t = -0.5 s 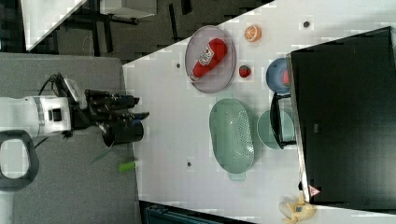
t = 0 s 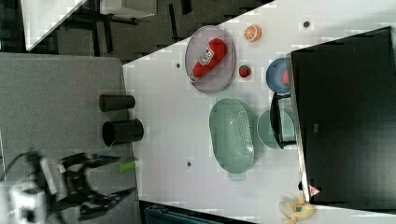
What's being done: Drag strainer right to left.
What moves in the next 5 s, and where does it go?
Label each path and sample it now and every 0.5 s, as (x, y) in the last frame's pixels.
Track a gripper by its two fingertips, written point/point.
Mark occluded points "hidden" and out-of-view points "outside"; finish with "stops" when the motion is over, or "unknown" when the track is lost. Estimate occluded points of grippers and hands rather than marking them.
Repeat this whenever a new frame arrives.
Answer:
green oval strainer: (232, 136) (232, 136) (232, 136) (230, 136) (228, 135) (222, 136) (217, 138) (215, 139) (203, 141) (194, 142) (186, 142)
black robot gripper: (120, 159)/(136, 189) (167, 146)/(179, 174) (215, 134)/(222, 159) (232, 124)/(237, 148) (229, 117)/(234, 139) (220, 120)/(229, 142) (211, 124)/(222, 147) (212, 124)/(214, 147) (196, 127)/(197, 149) (187, 128)/(188, 150) (180, 129)/(182, 150)

